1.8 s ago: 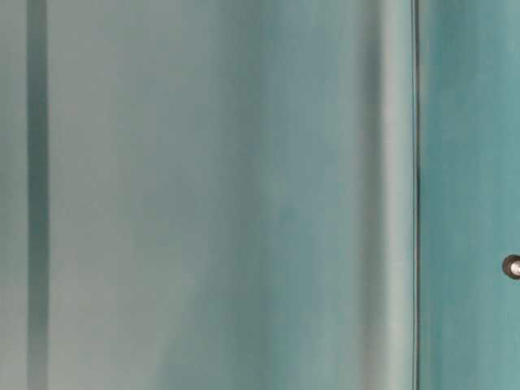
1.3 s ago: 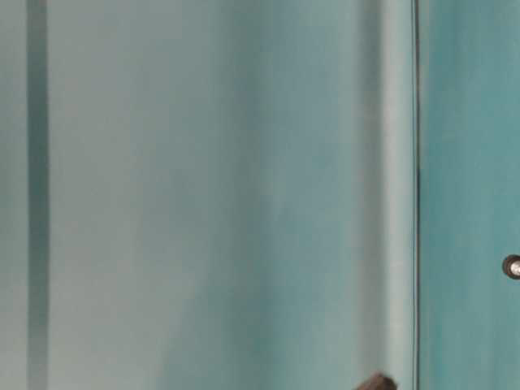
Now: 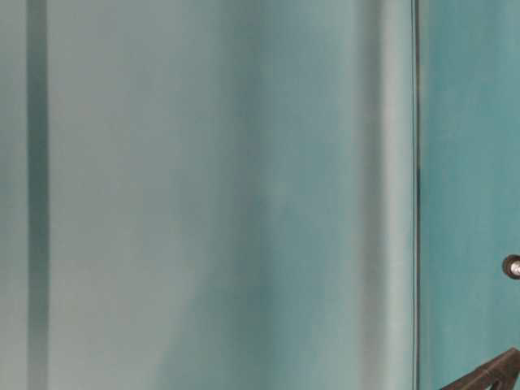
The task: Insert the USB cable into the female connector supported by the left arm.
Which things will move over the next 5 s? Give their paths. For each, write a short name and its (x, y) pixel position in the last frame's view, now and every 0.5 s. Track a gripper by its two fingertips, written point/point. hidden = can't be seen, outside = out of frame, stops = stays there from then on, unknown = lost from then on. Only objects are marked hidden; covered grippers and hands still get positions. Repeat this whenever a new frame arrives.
USB cable with silver plug: hidden hidden hidden hidden hidden hidden hidden hidden (492, 28) (517, 100) (513, 120)
right gripper: outside outside outside outside outside outside outside outside (498, 8)/(489, 15) (518, 79)/(517, 84) (518, 105)/(516, 110)

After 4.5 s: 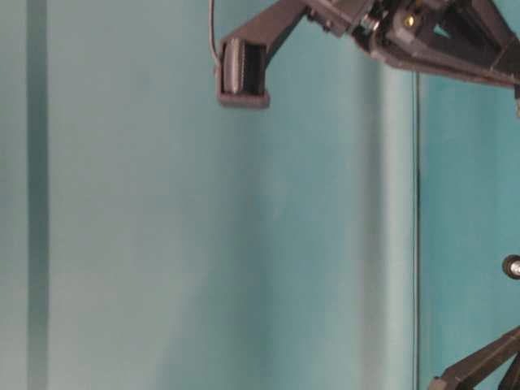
USB cable with silver plug: (518, 99) (513, 120) hidden hidden hidden hidden hidden hidden hidden hidden hidden
right gripper: (518, 78)/(517, 84) (518, 105)/(516, 110) outside outside outside outside outside outside outside outside outside

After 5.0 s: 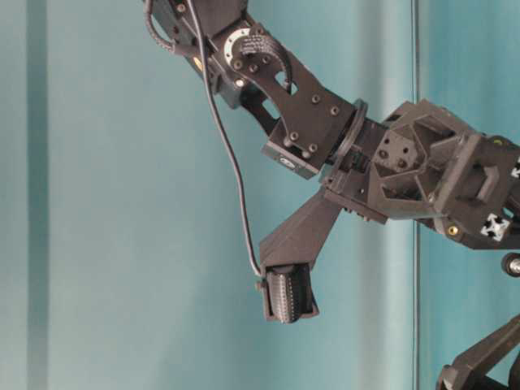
black round female connector: (513, 265) (513, 262) (513, 263) (514, 256) (516, 239) hidden (517, 232) stops

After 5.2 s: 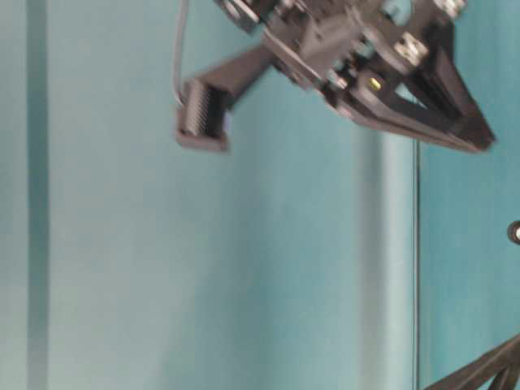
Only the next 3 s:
right gripper: (492, 141)/(483, 149) (453, 59)/(443, 68) (392, 2)/(384, 6) outside outside outside outside

